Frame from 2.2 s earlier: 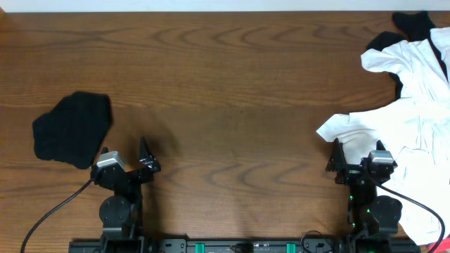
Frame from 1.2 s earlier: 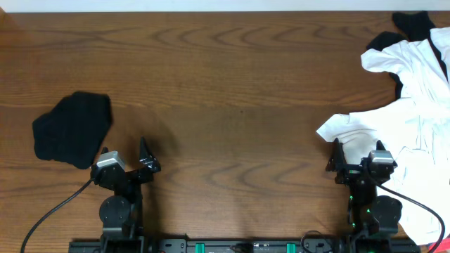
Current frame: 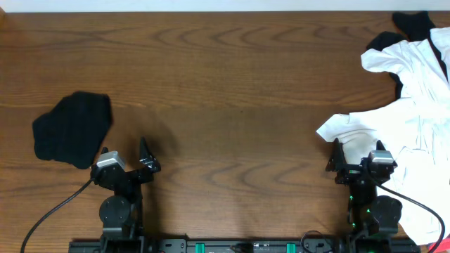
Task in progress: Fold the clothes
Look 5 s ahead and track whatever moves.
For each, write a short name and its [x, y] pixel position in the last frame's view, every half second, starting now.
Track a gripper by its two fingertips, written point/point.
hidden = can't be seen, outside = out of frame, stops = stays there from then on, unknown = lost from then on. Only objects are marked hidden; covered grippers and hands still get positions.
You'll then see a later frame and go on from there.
white t-shirt with robot print: [409, 129] [409, 129] [409, 129] [409, 129] [409, 129] [408, 129] [402, 128] [386, 123] [332, 105] [311, 98] [311, 98]
robot's left gripper: [108, 148]/[143, 138] [108, 148]/[143, 138] [111, 148]/[146, 139] [110, 134]/[148, 127] [116, 139]/[154, 130] [116, 140]/[154, 131] [116, 140]/[154, 131] [116, 140]/[154, 131] [116, 140]/[154, 131] [126, 139]/[162, 131] [188, 140]/[220, 141]
robot's right gripper: [337, 139]/[376, 141] [337, 139]/[376, 141] [333, 140]/[370, 142] [339, 127]/[378, 130] [338, 111]/[375, 117] [340, 119]/[363, 124] [351, 116]/[351, 116] [326, 73]/[326, 73] [269, 53]/[301, 52] [321, 87]/[358, 95] [344, 116]/[380, 130]

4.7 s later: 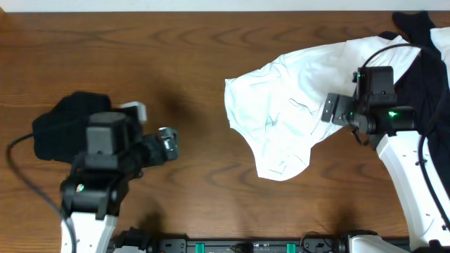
white t-shirt with robot print: [311, 98] [311, 98] [311, 98] [311, 98] [311, 98] [311, 98] [311, 98] [309, 97] [263, 101] [239, 104] [233, 117]
robot's left gripper: [146, 140]/[180, 134] [213, 135]/[245, 138] [257, 133]/[284, 141] [262, 126]/[286, 134] [265, 126]/[283, 133] [268, 127]/[280, 132] [266, 129]/[278, 134] [261, 129]/[261, 129] [170, 111]/[171, 111] [151, 118]/[152, 117] [185, 196]/[186, 196]
robot's right gripper: [329, 108]/[365, 116] [354, 119]/[389, 136] [357, 121]/[392, 138] [357, 122]/[392, 139] [356, 122]/[391, 139] [355, 122]/[391, 138] [355, 122]/[391, 138] [355, 122]/[391, 138] [355, 121]/[391, 138] [339, 117]/[372, 130] [305, 90]/[335, 93]

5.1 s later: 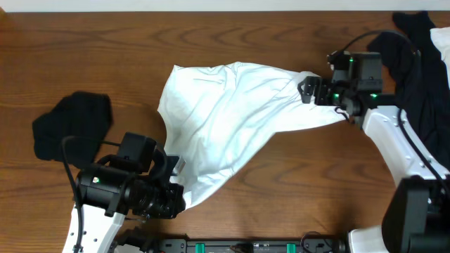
white t-shirt with robot print: [232, 119] [231, 119] [232, 118] [236, 119] [237, 119] [237, 119] [237, 119] [237, 119] [237, 119] [239, 115] [245, 104]
robot's left gripper: [184, 206]/[185, 206] [187, 204]/[187, 204] [188, 199]/[189, 199] [191, 186]/[192, 186] [191, 186]/[192, 186] [192, 185]/[193, 185] [192, 183]/[193, 184] [192, 183]/[193, 183] [192, 182]/[193, 183] [192, 155]/[193, 155] [138, 104]/[139, 104]
robot's right gripper: [299, 85]/[329, 88] [289, 93]/[313, 99] [296, 105]/[318, 111] [314, 118]/[347, 122] [324, 118]/[352, 122] [323, 112]/[344, 116] [323, 106]/[345, 110] [324, 109]/[341, 112] [333, 109]/[333, 109] [351, 100]/[351, 100] [400, 109]/[402, 110]

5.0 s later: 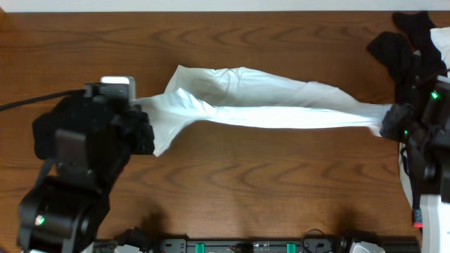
white t-shirt with robot print: [245, 104] [245, 124] [239, 147] [248, 146] [262, 83] [267, 22] [268, 52] [268, 81] [268, 102] [268, 106] [268, 106]
robot's left gripper: [138, 104]/[139, 104] [121, 104]/[122, 104] [72, 119]/[73, 119] [130, 63]/[131, 63] outside [124, 41]/[125, 41] [155, 122]/[156, 122] [167, 141]/[168, 141] [163, 166]/[164, 166] [161, 176]/[174, 175] [164, 142]/[167, 141]
robot's right gripper: [400, 109]/[402, 110] [418, 104]/[418, 104] outside [402, 65]/[402, 65] outside [399, 47]/[399, 47] [369, 126]/[369, 126] [367, 146]/[367, 146] [372, 161]/[372, 161] stops

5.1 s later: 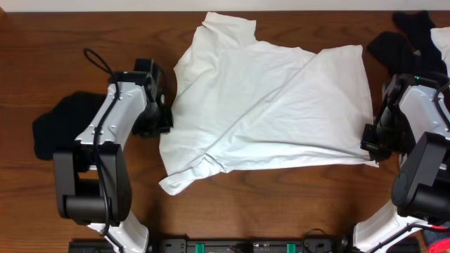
white t-shirt with robot print: [268, 106] [268, 106] [268, 106] [264, 106] [258, 106] [258, 106] [258, 106] [258, 106] [258, 106] [259, 106] [252, 103]
robot's left gripper: [157, 135]/[166, 134] [153, 115]/[167, 114] [166, 125]/[178, 124] [154, 132]/[155, 132] [153, 133]/[157, 132] [144, 99]/[160, 95] [151, 95]/[166, 91] [161, 90]/[168, 89] [172, 87]/[178, 86] [174, 90]/[180, 89] [154, 76]/[160, 76]

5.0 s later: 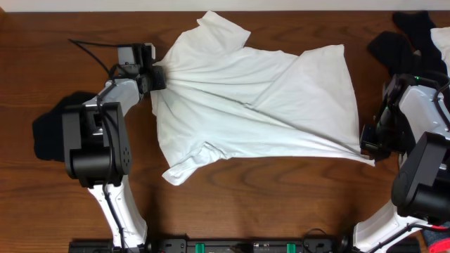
robot's left gripper: [154, 76]/[160, 76] [151, 86]/[162, 84] [126, 97]/[139, 93] [145, 117]/[157, 113] [153, 116]/[162, 113] [156, 119]/[156, 119] [135, 117]/[135, 117] [134, 130]/[139, 127] [144, 137]/[150, 134] [160, 160]/[167, 156] [166, 154]/[170, 152]

